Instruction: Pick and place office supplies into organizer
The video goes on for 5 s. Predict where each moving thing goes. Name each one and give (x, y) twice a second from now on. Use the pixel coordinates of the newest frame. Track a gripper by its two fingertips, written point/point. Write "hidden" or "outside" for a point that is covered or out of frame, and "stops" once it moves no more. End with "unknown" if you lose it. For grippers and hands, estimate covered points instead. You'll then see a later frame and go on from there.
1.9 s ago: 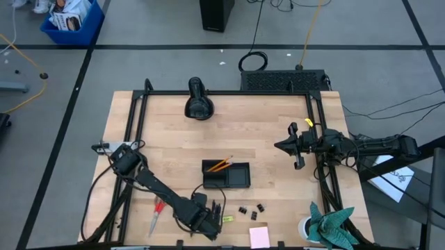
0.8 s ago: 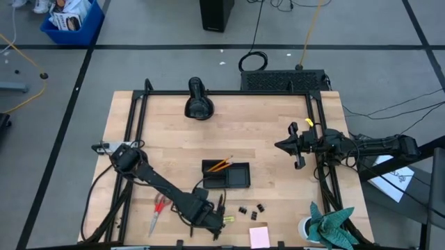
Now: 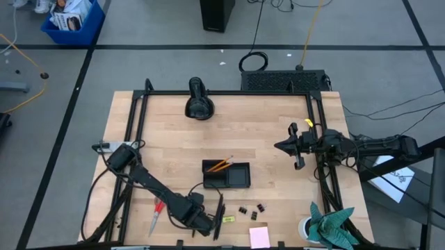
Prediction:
black pen: (200, 221) (199, 221) (212, 204) (230, 189) (248, 173) (258, 161) (234, 159) (219, 160) (219, 163) stops
robot's left gripper: (191, 218)/(198, 221) (198, 218)/(199, 219) (214, 203)/(214, 203) (226, 185)/(227, 186) (234, 157)/(235, 159) (257, 154)/(257, 155) (227, 156)/(227, 157) (222, 161)/(222, 162) (221, 164)/(221, 166) (217, 162)/(217, 163) (216, 162)/(216, 163)

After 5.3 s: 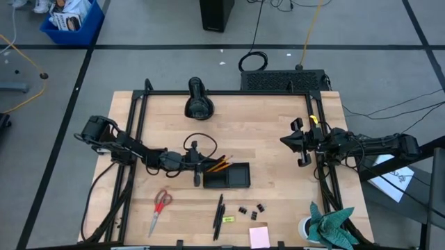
black pen: (218, 210) (218, 210) (218, 210) (218, 210) hidden hidden hidden (209, 206) hidden hidden hidden
black pen: (218, 223) (218, 223) (218, 223) (218, 223) (218, 223) hidden hidden hidden hidden hidden (204, 218)
black pen: (220, 222) (220, 222) (220, 222) (220, 222) (219, 221) (216, 221) (213, 220) (210, 220) stops
robot's left gripper: (216, 162)/(216, 163) (217, 160)/(217, 164) (219, 174)/(220, 177) (225, 212)/(225, 213) (230, 220)/(230, 221) (223, 219)/(223, 219) (214, 218)/(214, 219) (212, 219)/(212, 220) (220, 208)/(221, 210) (217, 198)/(217, 200) (207, 204)/(208, 206)

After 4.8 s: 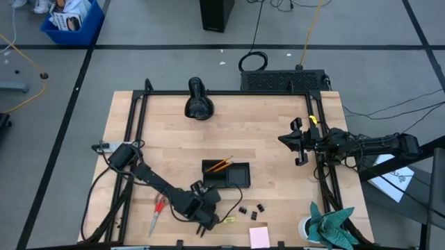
black pen: (204, 218) hidden hidden (198, 226) stops
robot's left gripper: (211, 201)/(211, 203) (201, 206)/(202, 208) (201, 205)/(202, 207) (212, 201)/(213, 203) (195, 209)/(195, 210) (203, 206)/(204, 207) (195, 198)/(203, 203) (192, 198)/(202, 203) (191, 200)/(200, 205) (191, 201)/(195, 203) (192, 199)/(193, 200)

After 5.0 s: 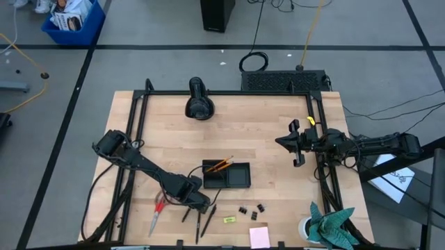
black pen: (191, 208) (193, 202) (200, 199) (216, 186) (219, 160) (216, 159) (215, 161) (215, 163) stops
robot's left gripper: (192, 199)/(193, 200) (197, 192)/(198, 193) (206, 200)/(207, 201) (226, 179)/(226, 180) (224, 158)/(224, 160) (224, 159)/(223, 160) (226, 161)/(226, 162) (225, 163)/(225, 164) (227, 161)/(226, 167) (213, 152)/(213, 152) (209, 149)/(209, 149)

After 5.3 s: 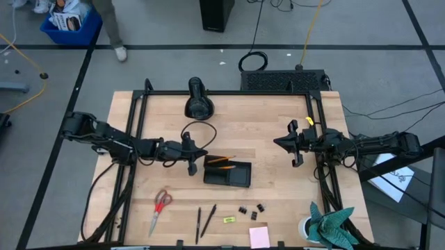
robot's left gripper: (208, 152)/(209, 152) (210, 157)/(210, 157) (211, 148)/(211, 148) (206, 173)/(206, 173) (197, 220)/(197, 220) (210, 240)/(210, 240) (207, 226)/(207, 227) (202, 220)/(207, 222) (195, 216)/(206, 219) (197, 217)/(204, 220) (203, 216)/(204, 217)

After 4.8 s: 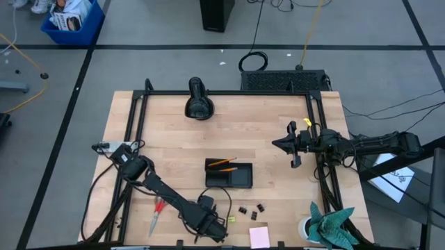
black pen: (200, 225) (199, 219) (193, 193) (205, 173) (239, 169) (255, 162) (236, 145) (221, 153) (218, 160) (218, 165) (218, 165)
robot's left gripper: (203, 219)/(204, 219) (194, 204)/(195, 204) (197, 187)/(197, 187) (203, 165)/(203, 166) (248, 170)/(248, 172) (259, 159)/(259, 160) (247, 147)/(247, 148) (225, 152)/(225, 152) (221, 157)/(221, 157) (223, 162)/(223, 162) (223, 162)/(223, 165)

